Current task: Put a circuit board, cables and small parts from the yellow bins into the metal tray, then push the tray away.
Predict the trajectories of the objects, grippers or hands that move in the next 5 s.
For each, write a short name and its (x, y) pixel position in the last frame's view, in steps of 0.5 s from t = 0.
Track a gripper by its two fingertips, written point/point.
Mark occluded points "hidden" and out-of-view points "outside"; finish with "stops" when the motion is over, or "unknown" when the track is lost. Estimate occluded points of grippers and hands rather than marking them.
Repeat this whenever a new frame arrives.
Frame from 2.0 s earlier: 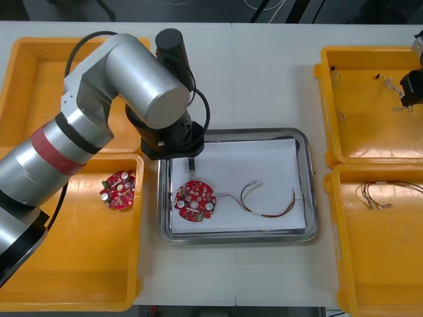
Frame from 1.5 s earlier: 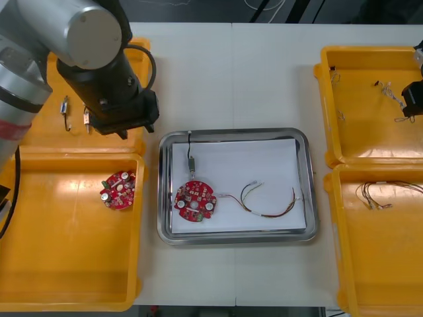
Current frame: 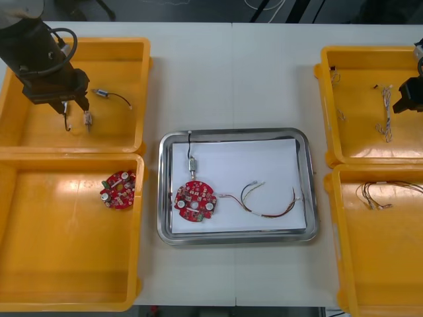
small metal solenoid with black lead: (87, 116) (87, 116) (87, 116) (87, 116) (88, 116) (88, 111) (88, 106) (88, 100) (96, 94) (113, 95) (117, 98)
twisted blue and white cable: (386, 112) (386, 112) (386, 112) (386, 112) (386, 112) (388, 110) (390, 108) (392, 106) (374, 102) (320, 122) (287, 139)
robot's left gripper: (87, 111)/(66, 114) (94, 112)/(74, 115) (102, 117)/(83, 120) (102, 115)/(83, 118) (101, 120)/(83, 123) (94, 122)/(89, 123) (95, 121)/(89, 122) (94, 104)/(88, 104) (102, 95)/(95, 95) (121, 99)/(114, 98) (124, 103)/(118, 102)
robot's right gripper: (393, 112)/(413, 111) (386, 111)/(406, 111) (377, 109)/(396, 109) (376, 116)/(394, 116) (374, 117)/(392, 118) (382, 117)/(382, 117) (395, 105)/(396, 105) (397, 102)/(397, 102) (377, 104)/(377, 104) (322, 122)/(322, 122) (280, 143)/(281, 143)

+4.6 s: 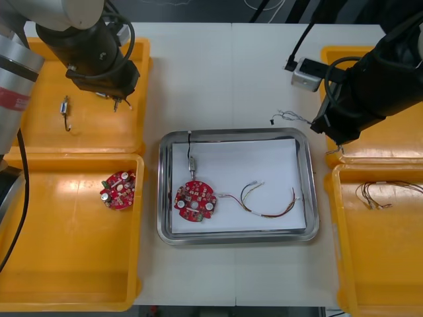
small metal solenoid with black lead: (117, 95) (117, 99) (118, 100) (118, 100) (118, 100) (118, 100) (121, 99) (131, 99) (153, 105) (182, 121) (199, 135)
twisted blue and white cable: (308, 127) (282, 142) (267, 153) (262, 157) stops
robot's left gripper: (123, 98)/(117, 97) (124, 103)/(118, 102) (124, 103)/(117, 102) (124, 103)/(117, 102) (124, 102)/(118, 102) (124, 102)/(118, 102) (126, 101)/(120, 100) (132, 100)/(126, 99) (157, 103)/(150, 103) (190, 122)/(184, 122) (208, 146)/(202, 147)
robot's right gripper: (313, 129)/(313, 129) (278, 144)/(278, 143) (273, 150)/(273, 149) (260, 151)/(260, 151) (262, 159)/(262, 157) (262, 168)/(262, 148) (270, 165)/(271, 143) (281, 143)/(290, 120) (324, 144)/(342, 128) (381, 143)/(406, 136) outside

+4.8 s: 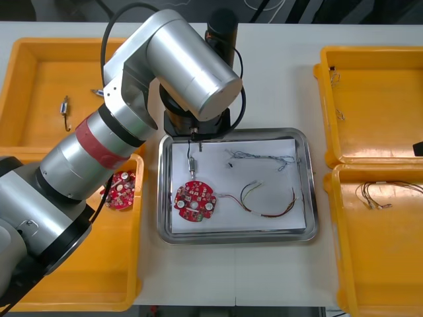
small metal solenoid with black lead: (199, 135) hidden hidden hidden hidden hidden (208, 155) stops
robot's left gripper: (204, 135)/(197, 136) (209, 156)/(203, 157) (212, 157)/(206, 157) (217, 156)/(201, 157) (219, 154)/(198, 156) (219, 147)/(197, 150) (182, 124)/(159, 130) (144, 104)/(121, 110) (107, 114)/(85, 119) (74, 137)/(50, 141) (51, 152)/(27, 157)
robot's right gripper: (415, 151)/outside outside outside outside outside outside outside (365, 182)/(385, 170) (316, 201)/(330, 181) (275, 220)/(283, 195) (253, 242)/(251, 215)

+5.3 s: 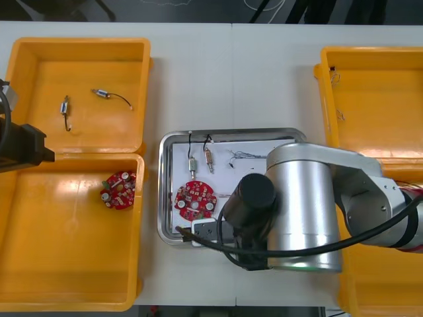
metal tray with white paper liner: (237, 186) (237, 186) (237, 186) (237, 186) (236, 185) (235, 184) (235, 183) (235, 177) (235, 163) (236, 144) (237, 126)
round red circuit board: (195, 201) (195, 201) (195, 201) (195, 201) (195, 200) (195, 199) (194, 199) (194, 193) (195, 178) (196, 157) (198, 140)
multicoloured cable: (260, 202) (260, 202) (260, 202) (260, 202) (260, 201) (260, 199) (259, 197) (258, 191) (258, 184) hidden hidden
small silver solenoid with black lead: (192, 160) (192, 160) (192, 160) (192, 160) (191, 160) (190, 159) (190, 158) (189, 153) (191, 139) (194, 120) (194, 104)
small metal solenoid with black lead: (208, 155) (208, 155) (208, 155) (208, 155) (207, 154) (206, 153) (206, 152) (205, 146) (207, 133) (210, 115) (210, 99)
twisted blue and white cable: (262, 158) (262, 158) (262, 158) (262, 158) (261, 157) (260, 156) (259, 155) (258, 149) (260, 138) (261, 122) (260, 104)
robot's left gripper: (51, 159)/(26, 165) (48, 176)/(23, 180) (47, 177)/(22, 180) (44, 175)/(18, 178) stops
robot's right gripper: (244, 250)/(241, 224) (237, 259)/(233, 235) (232, 256)/(229, 233) (238, 252)/(234, 229) (242, 248)/(239, 226) (242, 243)/(241, 232) (242, 238)/(241, 231) (241, 231)/(240, 225) (240, 217)/(240, 211) (236, 199)/(236, 192) (239, 177)/(238, 170)

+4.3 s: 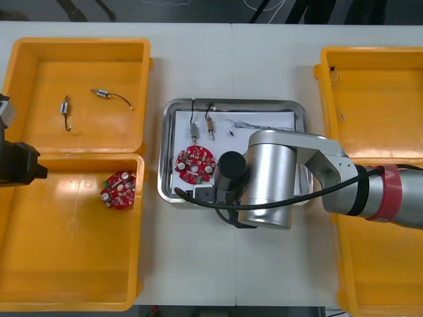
metal tray with white paper liner: (235, 151) (236, 133) (237, 115) (239, 101) (241, 87) (242, 79) (242, 75) stops
round red circuit board: (196, 164) (197, 147) (199, 130) (201, 115) (205, 100) (206, 91) (206, 87) stops
small silver solenoid with black lead: (194, 126) (194, 110) (195, 94) (198, 81) (203, 66) (204, 58) (205, 54) stops
small metal solenoid with black lead: (210, 122) (210, 106) (210, 90) (213, 77) (218, 64) (219, 55) (219, 52) stops
twisted blue and white cable: (262, 129) (261, 111) (260, 93) (261, 81) (265, 70) hidden hidden hidden hidden (266, 59) (266, 59)
robot's right gripper: (238, 205)/(238, 199) (236, 186)/(235, 179) (240, 164)/(240, 158) (242, 149)/(242, 144) (245, 133)/(245, 128) (244, 122)/(244, 117) (243, 121)/(244, 112) (247, 122)/(248, 102) (244, 132)/(244, 111) (267, 152)/(275, 130) (307, 148)/(325, 132)

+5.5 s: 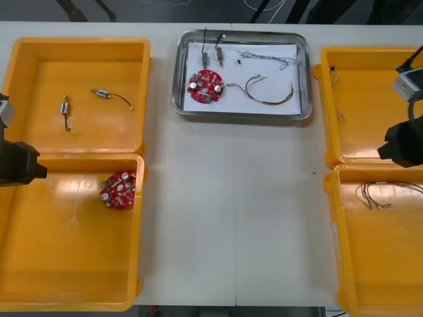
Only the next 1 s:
robot's right gripper: (380, 154)/(405, 148) outside outside

